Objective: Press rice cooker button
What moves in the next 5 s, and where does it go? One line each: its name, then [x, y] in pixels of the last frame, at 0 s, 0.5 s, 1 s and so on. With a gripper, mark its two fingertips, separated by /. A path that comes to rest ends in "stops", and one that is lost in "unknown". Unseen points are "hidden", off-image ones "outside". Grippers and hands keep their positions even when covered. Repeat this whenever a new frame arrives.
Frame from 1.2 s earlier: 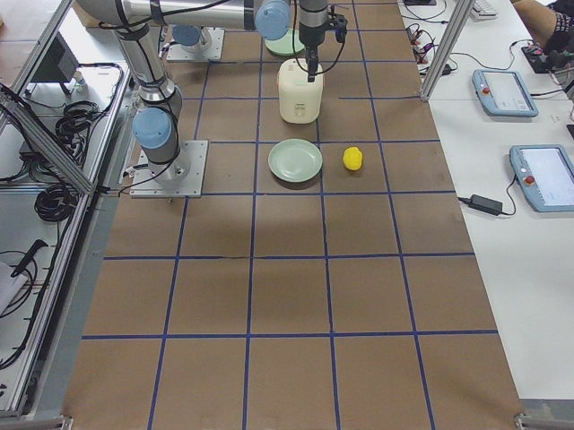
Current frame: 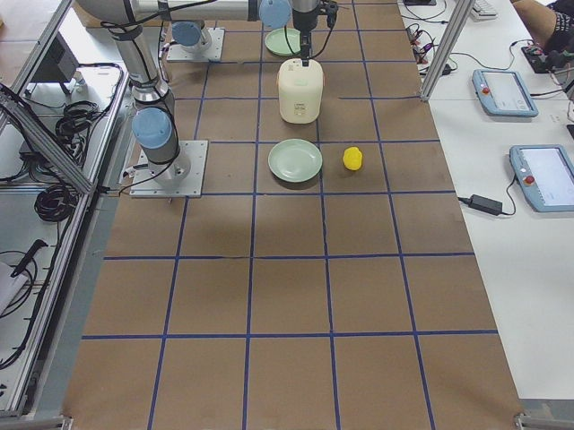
black robot gripper: [304, 66]/[307, 66] [298, 75]/[301, 75] [297, 79]/[300, 79] [299, 80]/[302, 80] stops

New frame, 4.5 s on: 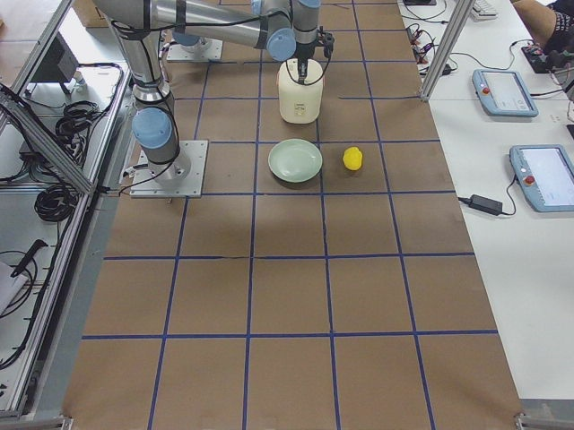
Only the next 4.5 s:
cream rice cooker lid: [300, 73] [300, 73] [300, 70] [300, 50] [301, 47] stops
black robot gripper: [300, 84]/[303, 84] [302, 81]/[305, 81] [305, 78]/[308, 78] [316, 64]/[319, 64] [318, 69]/[321, 69] [319, 73]/[322, 73] stops

